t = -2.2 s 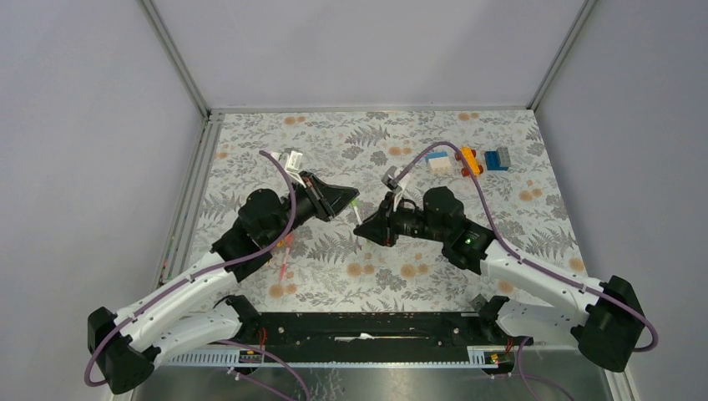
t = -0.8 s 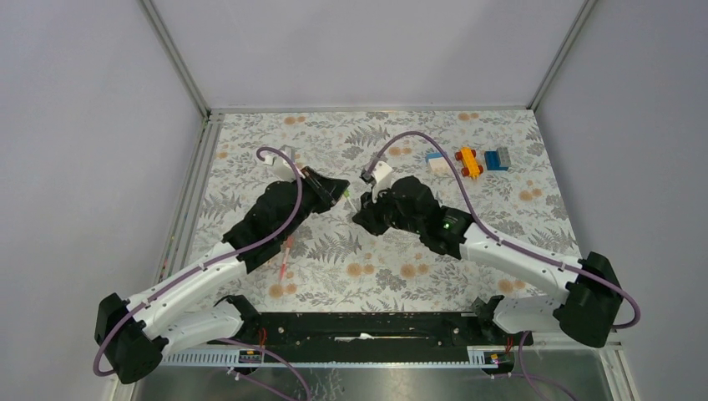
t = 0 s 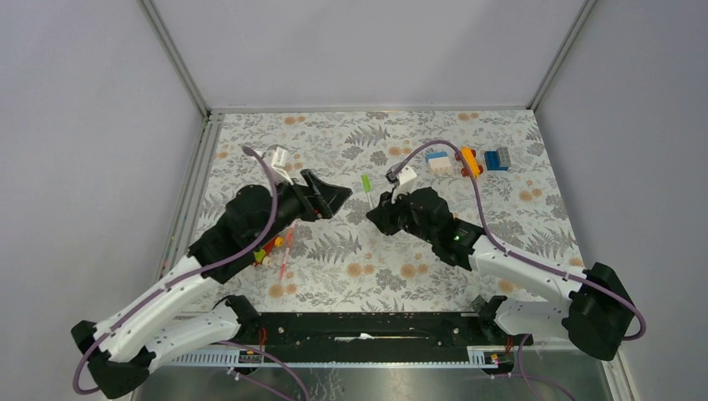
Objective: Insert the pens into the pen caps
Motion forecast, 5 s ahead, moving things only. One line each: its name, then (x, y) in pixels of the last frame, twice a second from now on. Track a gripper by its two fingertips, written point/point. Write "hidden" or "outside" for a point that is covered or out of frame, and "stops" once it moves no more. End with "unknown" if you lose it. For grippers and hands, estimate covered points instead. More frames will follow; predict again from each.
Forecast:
green and white pen: (368, 195) (384, 177) hidden hidden hidden (386, 184) stops
orange pen: hidden hidden (298, 224) (298, 224) (298, 224) (298, 224) (298, 224) (299, 223) (310, 218) (327, 223) (340, 222)
pink pen: (285, 256) (285, 256) (285, 256) (285, 256) (285, 256) (285, 256) (286, 256) (289, 260) (305, 266) (318, 280) (322, 286)
robot's left gripper: (329, 190)/(350, 189) (274, 199)/(309, 200) (269, 214)/(305, 217) (272, 214)/(308, 217) (284, 219)/(319, 223) (281, 222)/(313, 218) (284, 223)/(310, 216) (298, 220)/(307, 218) (309, 217)/(311, 217) (326, 219)/(328, 219) (334, 215)/(336, 214)
robot's right gripper: (368, 213)/(371, 212) (384, 196)/(386, 195) (388, 194)/(391, 194) (387, 189)/(394, 189) (384, 189)/(399, 188) (390, 193)/(414, 192) (395, 202)/(420, 201) (398, 204)/(421, 203) (400, 205)/(422, 204) (400, 212)/(420, 211) (379, 232)/(395, 230)

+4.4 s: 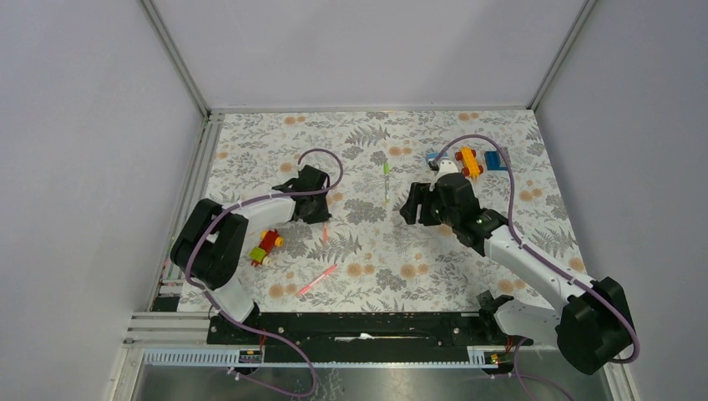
orange pen: (325, 223) (338, 222) (351, 221) (358, 220) (356, 220) (348, 223) (345, 227) (344, 228) (343, 229) stops
pink pen: (317, 279) (322, 285) (326, 291) stops
robot's left gripper: (324, 219)/(326, 219) (332, 218)/(334, 217) (349, 214)/(350, 213) (362, 212)/(363, 211) (358, 215)/(359, 214) (349, 218)/(350, 218) (346, 222)/(347, 221) stops
robot's right gripper: (401, 211)/(421, 210) (383, 231)/(400, 230) (367, 226)/(380, 223) (373, 226)/(388, 223) (404, 216)/(428, 214) (423, 219)/(445, 220) (422, 220)/(441, 221) (423, 219)/(438, 221) (424, 220)/(439, 222) (426, 221)/(437, 222) (409, 217)/(419, 216)

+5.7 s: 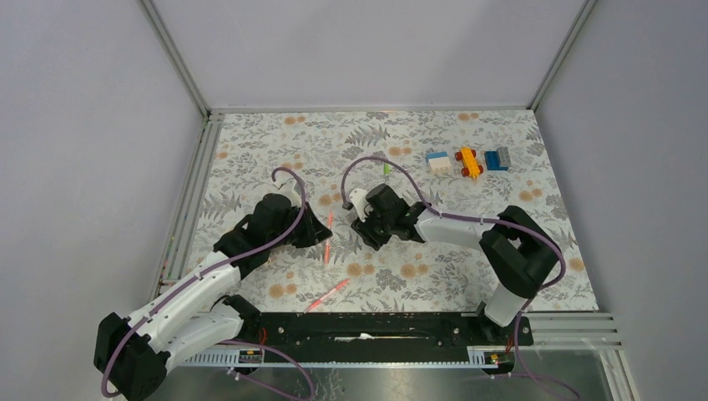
orange pen: (327, 238) (325, 240) (327, 235) (335, 224) (342, 219) (343, 218) (363, 212) (404, 202) (423, 207) (432, 208) (436, 208)
robot's left gripper: (328, 232)/(330, 232) (326, 233)/(327, 233) (324, 232)/(326, 231) (336, 218)/(337, 217) (342, 214)/(344, 214) (343, 214)/(345, 213) (339, 217)/(350, 214) (344, 222)/(360, 224) (360, 218)/(371, 235) (363, 223)/(365, 241) (361, 222)/(363, 237)
robot's right gripper: (366, 243)/(373, 232) (364, 249)/(375, 229) (355, 225)/(376, 205) (347, 238)/(364, 232) (332, 234)/(341, 232) (333, 232)/(335, 232) (345, 230)/(345, 230) (401, 216)/(402, 216) (416, 218)/(417, 218) (427, 219)/(428, 219) (429, 220)/(429, 220)

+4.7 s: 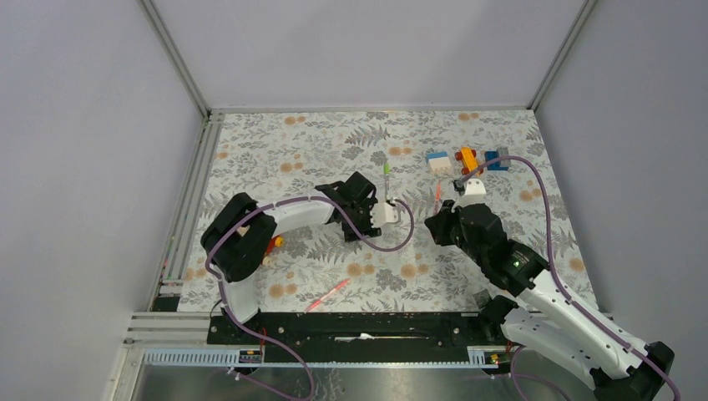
orange pen: (436, 208) (436, 208) (436, 208) (434, 209) (432, 210) (431, 210) (432, 210) (433, 210) (438, 207) (446, 206) (450, 208)
robot's left gripper: (359, 222)/(361, 238) (362, 229)/(363, 237) (363, 235)/(364, 237) (366, 244)/(367, 244) (368, 246)/(374, 246) (364, 247)/(374, 247) (377, 243)/(386, 243) (376, 241)/(385, 241) (383, 239)/(397, 239) (408, 229)/(422, 228) (416, 224)/(427, 224)

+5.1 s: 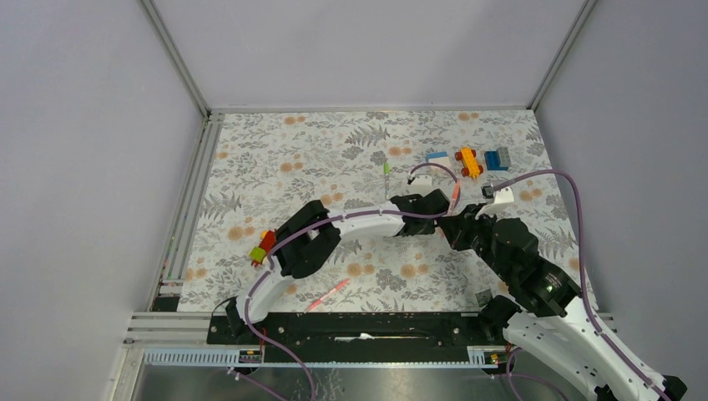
orange pen: (451, 208) (452, 208) (452, 208) (450, 207) (450, 207) (449, 207) (438, 206) (412, 204) (396, 203) (387, 204) (382, 206)
robot's left gripper: (417, 225)/(426, 225) (414, 225)/(420, 226) (402, 231)/(405, 231) (375, 246)/(377, 247) (368, 249)/(375, 251) (372, 251)/(374, 251) (362, 251)/(362, 252) (353, 217)/(354, 217) (355, 199)/(356, 199) (361, 182)/(361, 182) (363, 175)/(364, 176)
robot's right gripper: (440, 218)/(441, 218) (441, 219)/(442, 219) (441, 220)/(442, 220) (440, 219)/(440, 219) (439, 219)/(439, 219) (439, 219)/(439, 219) (424, 221)/(425, 221) (401, 218)/(401, 218) (386, 216)/(387, 215) (377, 216)/(377, 216) (372, 221)/(372, 221)

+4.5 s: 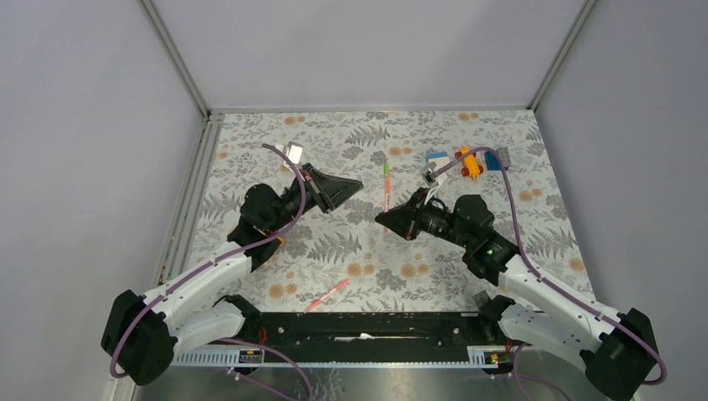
orange pen: (386, 204) (382, 206) (377, 212) (376, 213) (376, 213) (376, 212) (377, 212) (377, 211) (376, 206) (376, 192) (377, 192)
robot's left gripper: (361, 182)/(361, 182) (364, 175)/(364, 176) (370, 174)/(370, 174) (372, 173)/(373, 174) (373, 174)/(374, 174) (375, 176)/(375, 176) (375, 177)/(375, 177) (375, 178)/(375, 178) (373, 175)/(374, 176) (374, 183)/(379, 186) (377, 180)/(381, 183)
robot's right gripper: (377, 216)/(377, 216) (372, 221)/(372, 221) (369, 226)/(370, 226) (367, 227)/(368, 227) (368, 228)/(368, 228) (369, 226)/(369, 225) (369, 224)/(370, 223) (369, 221)/(370, 221) (369, 214)/(370, 214) (369, 205)/(369, 205) (369, 206)/(370, 205)

